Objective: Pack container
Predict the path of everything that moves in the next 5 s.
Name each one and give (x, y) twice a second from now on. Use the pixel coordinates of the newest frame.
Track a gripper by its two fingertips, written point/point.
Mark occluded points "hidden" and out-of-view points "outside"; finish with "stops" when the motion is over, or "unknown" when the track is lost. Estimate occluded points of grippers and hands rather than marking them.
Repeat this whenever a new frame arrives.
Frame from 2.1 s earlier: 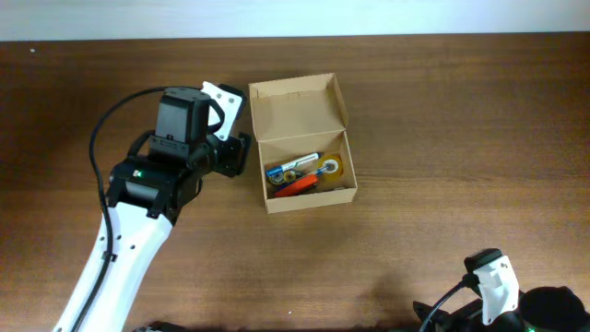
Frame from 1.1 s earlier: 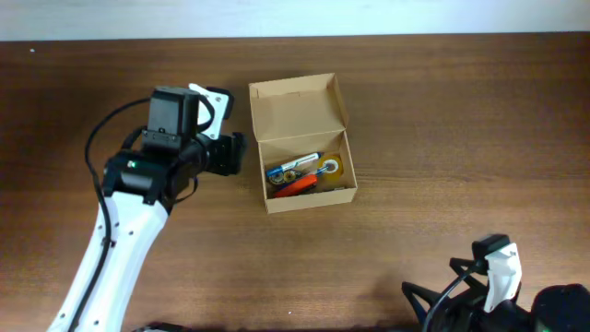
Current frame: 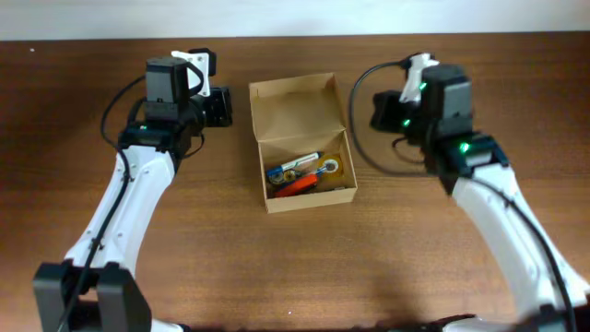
cardboard box with hinged lid: (302, 144) (302, 144) (302, 144) (303, 142) (306, 139) (308, 140) (308, 145) (309, 152) (311, 163) (315, 177) (317, 184)
robot's left gripper: (229, 96)/(229, 96) (221, 102)/(221, 102) (239, 95)/(239, 95) (264, 94)/(264, 94) (269, 61)/(269, 61) (275, 61)/(275, 61) (273, 64)/(273, 64) (271, 84)/(271, 84) (271, 85)/(271, 85) (277, 118)/(277, 118) (288, 154)/(288, 154)
robot's right gripper: (377, 96)/(377, 96) (380, 88)/(380, 88) (354, 95)/(354, 95) (333, 101)/(333, 101) (339, 98)/(339, 98) (342, 88)/(342, 88) (345, 86)/(345, 86) (345, 102)/(345, 102) (351, 96)/(351, 96) (363, 129)/(363, 129) (387, 138)/(387, 138)

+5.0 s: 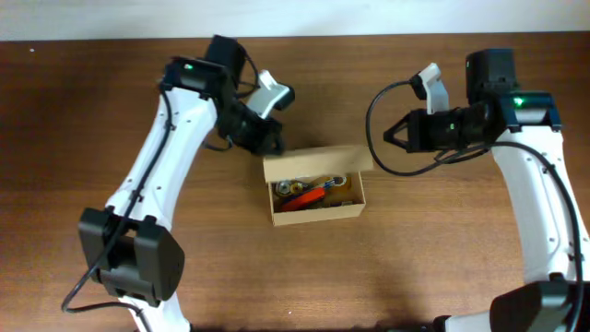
robot's left gripper: (286, 152)/(286, 152) (299, 168)/(299, 168) (293, 186)/(293, 186) (292, 205)/(292, 205) (286, 179)/(286, 179) (258, 181)/(258, 181) (263, 173)/(263, 173) (263, 165)/(263, 165) (252, 170)/(252, 170) (216, 168)/(216, 168) (207, 179)/(207, 179)
robot's right gripper: (386, 137)/(386, 137) (375, 162)/(375, 162) (359, 190)/(359, 190) (360, 195)/(360, 195) (364, 182)/(364, 182) (377, 184)/(377, 184) (359, 187)/(359, 187) (358, 179)/(358, 179) (360, 165)/(360, 165) (380, 124)/(380, 124) (421, 184)/(421, 184)

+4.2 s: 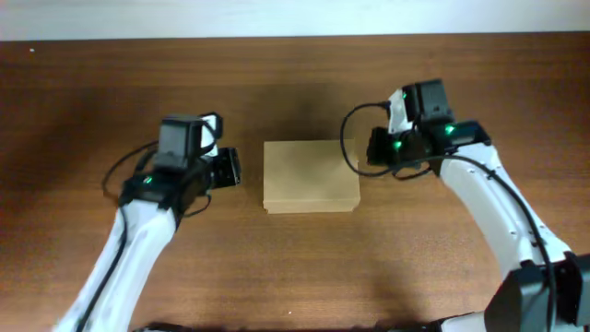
robot's left gripper: (235, 164)/(235, 164) (209, 174)/(209, 174) (203, 179)/(210, 180) (181, 176)/(232, 184) (181, 176)/(232, 184) (165, 182)/(219, 188) (140, 205)/(195, 206) (151, 216)/(203, 217) (158, 215)/(208, 216) stops
robot's right gripper: (370, 150)/(370, 150) (398, 135)/(398, 135) (424, 221)/(424, 221) (404, 220)/(446, 209) (400, 251)/(442, 249) stops

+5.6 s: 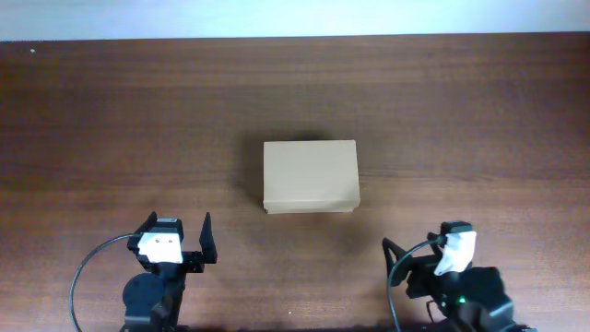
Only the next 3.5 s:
robot's right gripper: (385, 242)/(426, 236) (375, 248)/(413, 242) stops

